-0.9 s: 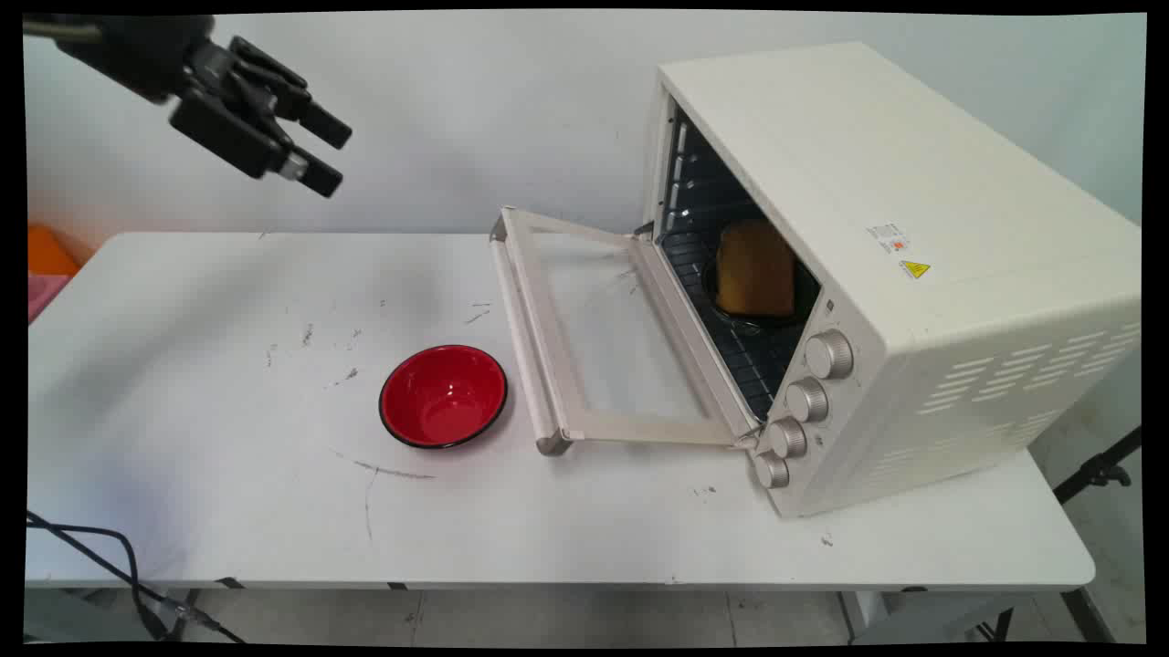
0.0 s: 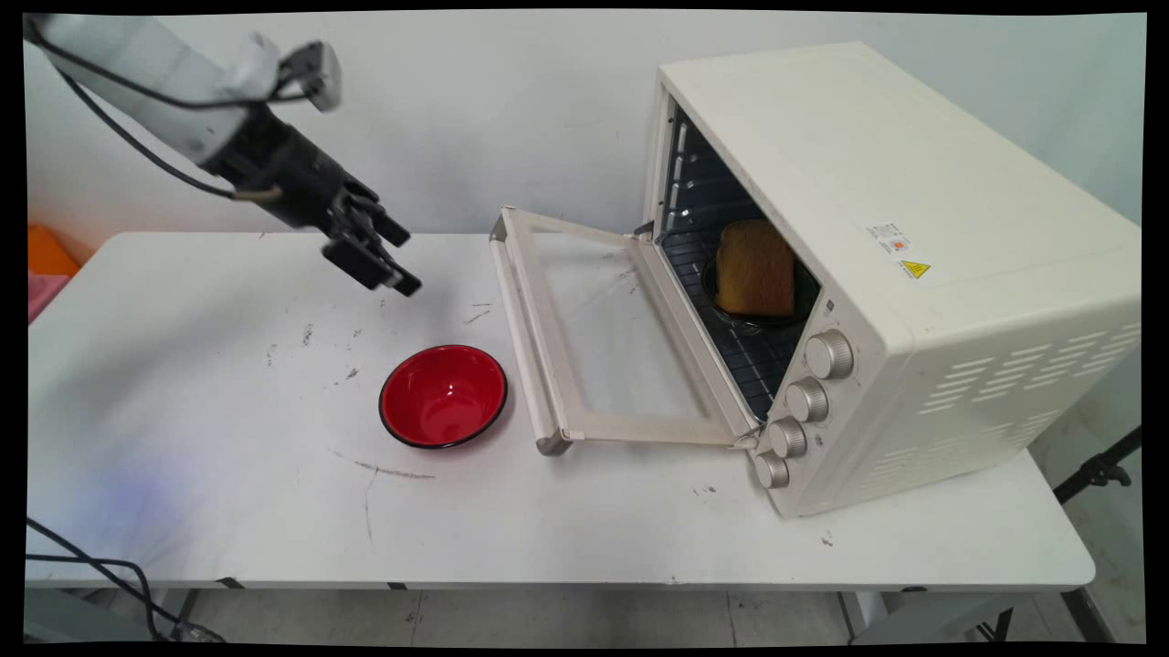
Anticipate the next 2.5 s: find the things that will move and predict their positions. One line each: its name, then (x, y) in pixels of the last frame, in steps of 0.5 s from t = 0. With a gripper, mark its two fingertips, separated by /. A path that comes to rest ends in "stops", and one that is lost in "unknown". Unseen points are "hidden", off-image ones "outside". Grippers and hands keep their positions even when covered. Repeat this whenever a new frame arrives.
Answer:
black robot gripper: (417, 288)/(406, 239) (459, 315)/(446, 268) (490, 338)/(477, 290) (514, 342)/(509, 324) (534, 332)/(532, 324) (555, 310)/(551, 302)

